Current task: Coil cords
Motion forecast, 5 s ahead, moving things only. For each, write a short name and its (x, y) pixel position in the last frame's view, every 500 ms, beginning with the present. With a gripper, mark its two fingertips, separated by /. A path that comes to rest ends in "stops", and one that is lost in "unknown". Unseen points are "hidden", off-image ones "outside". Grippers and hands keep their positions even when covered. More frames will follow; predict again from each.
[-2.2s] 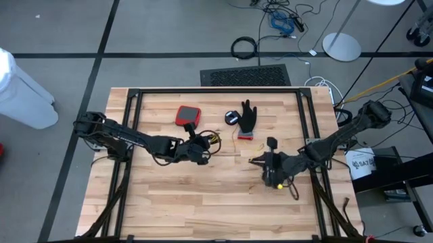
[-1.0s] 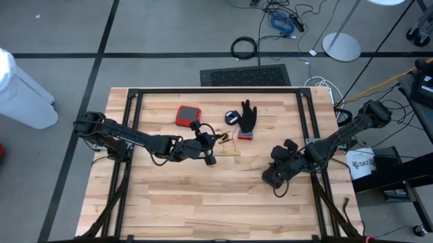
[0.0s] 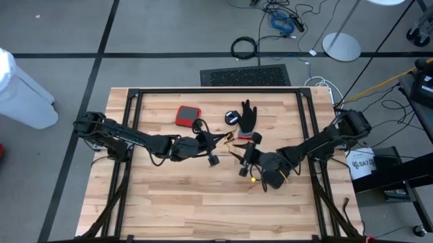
black spool of yellow wire: (229, 138) (229, 137) (228, 136) (228, 135) (225, 127) (223, 134) (220, 122) (217, 110) stops
robot's left gripper: (225, 135)/(225, 135) (225, 135)/(225, 135) (219, 131)/(219, 131) (223, 132)/(223, 132) (219, 125)/(219, 125) (218, 133)/(218, 133) (213, 113)/(213, 113) (210, 106)/(210, 106) (211, 111)/(211, 115) (216, 118)/(217, 124) (222, 151)/(223, 158)
robot's right gripper: (230, 151)/(233, 145) (227, 146)/(228, 144) (226, 154)/(226, 154) (237, 153)/(237, 153) (234, 174)/(234, 174) (251, 149)/(251, 149) (250, 162)/(251, 155) (249, 165)/(250, 158) (249, 166)/(250, 158) (248, 155)/(250, 148) (240, 133)/(242, 126)

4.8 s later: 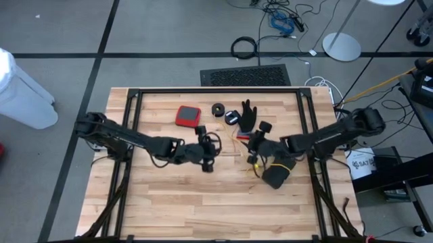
spool of red wire: (232, 117) (232, 117) hidden hidden hidden hidden (242, 130) (241, 138) (239, 142) (241, 140) (240, 139)
robot's left gripper: (221, 141)/(222, 148) (227, 163)/(228, 170) (226, 164)/(227, 171) (225, 165)/(227, 172) (225, 165)/(227, 172) (225, 164)/(227, 171) (226, 150)/(229, 156) (228, 136)/(232, 142) (229, 130)/(234, 136) (233, 134)/(233, 135) (238, 146)/(238, 146)
robot's right gripper: (242, 141)/(244, 135) (233, 126)/(235, 119) (229, 119)/(231, 113) (231, 117)/(233, 112) (232, 115)/(232, 115) (237, 119)/(237, 119) (244, 129)/(244, 128) (243, 138)/(243, 138) (241, 143)/(241, 142) (242, 142)/(242, 141) (241, 131)/(241, 130)

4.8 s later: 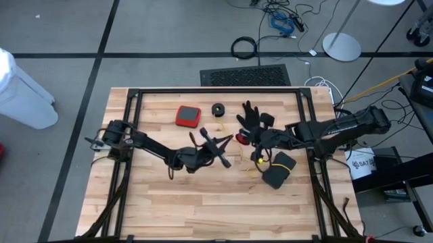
spool of red wire: (243, 138) (236, 140) (243, 135) (246, 130) (243, 133) (253, 128) (258, 132) (261, 138) (264, 144) (259, 150) (244, 157)
robot's left gripper: (233, 136)/(233, 136) (234, 140)/(234, 140) (228, 131)/(228, 131) (236, 153)/(236, 153) (236, 150)/(237, 154) (236, 146)/(238, 154) (234, 140)/(237, 149) (236, 139)/(239, 148) (233, 161)/(233, 170) (230, 147)/(231, 156) (233, 142)/(233, 151)
robot's right gripper: (245, 137)/(245, 136) (235, 134)/(235, 133) (252, 138)/(252, 138) (240, 135)/(240, 134) (246, 133)/(246, 132) (257, 125)/(257, 124) (261, 131)/(262, 130) (257, 148)/(257, 147) (266, 144)/(265, 143) (261, 150)/(261, 149) (246, 158)/(246, 157)

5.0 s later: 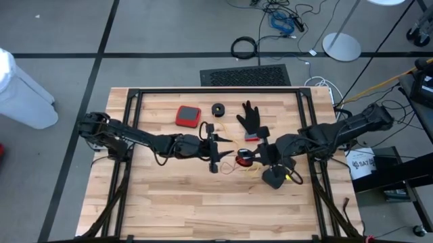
spool of red wire: (244, 157) (240, 152) (237, 151) (237, 151) (236, 151) (235, 151) (235, 150) (234, 149) (236, 140) (238, 131) (237, 128)
robot's left gripper: (233, 142)/(234, 151) (233, 146)/(233, 155) (234, 150)/(234, 155) (234, 153)/(233, 153) (231, 153)/(231, 153) (231, 155)/(231, 155) (231, 157)/(231, 157) (230, 147)/(230, 149) (227, 131)/(228, 137) (226, 139)/(227, 144) (224, 145)/(224, 151)
robot's right gripper: (247, 159)/(247, 158) (242, 153)/(242, 152) (239, 151)/(239, 150) (241, 152)/(241, 149) (245, 151)/(245, 147) (244, 150)/(244, 146) (240, 151)/(240, 150) (240, 143)/(240, 143) (246, 132)/(246, 132) (246, 127)/(246, 127) (246, 125)/(246, 125)

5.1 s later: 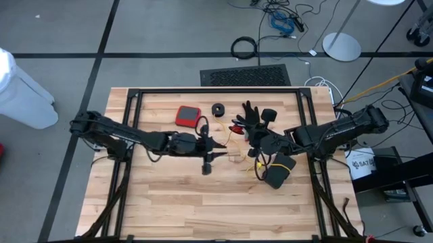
spool of red wire: (237, 128) (237, 128) (237, 128) (237, 128) (237, 128) (235, 129) (235, 132) (243, 130) (247, 127) (246, 119) (244, 119)
robot's left gripper: (227, 147)/(227, 153) (230, 145)/(231, 150) (227, 142)/(228, 148) (229, 137)/(231, 143) (232, 138)/(232, 138) (239, 148)/(239, 148) (234, 139)/(234, 139) (220, 122)/(220, 122) (229, 139)/(229, 139) (231, 152)/(231, 152) (231, 146)/(232, 154)
robot's right gripper: (245, 125)/(245, 125) (245, 125)/(245, 125) (245, 125)/(245, 125) (245, 125)/(245, 125) (245, 125)/(245, 125) (243, 126)/(243, 126) (242, 128)/(242, 128) (251, 128)/(251, 128) (254, 124)/(254, 124) (252, 116)/(252, 116) (252, 117)/(252, 117)

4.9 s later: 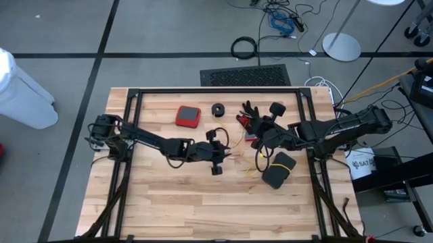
robot's left gripper: (230, 148)/(231, 153) (236, 139)/(239, 150) (238, 133)/(241, 141) (238, 134)/(240, 139) (241, 137)/(241, 137) (244, 138)/(244, 138) (239, 129)/(239, 129) (234, 127)/(234, 127) (227, 123)/(227, 123) (232, 136)/(232, 136) (227, 133)/(227, 133)
robot's right gripper: (252, 117)/(252, 117) (252, 117)/(252, 117) (248, 121)/(248, 121) (246, 121)/(246, 121) (246, 121)/(246, 121) (246, 121)/(246, 121) (246, 123)/(246, 123) (248, 122)/(248, 122) (255, 122)/(255, 122) (261, 113)/(261, 113) (257, 115)/(257, 115)

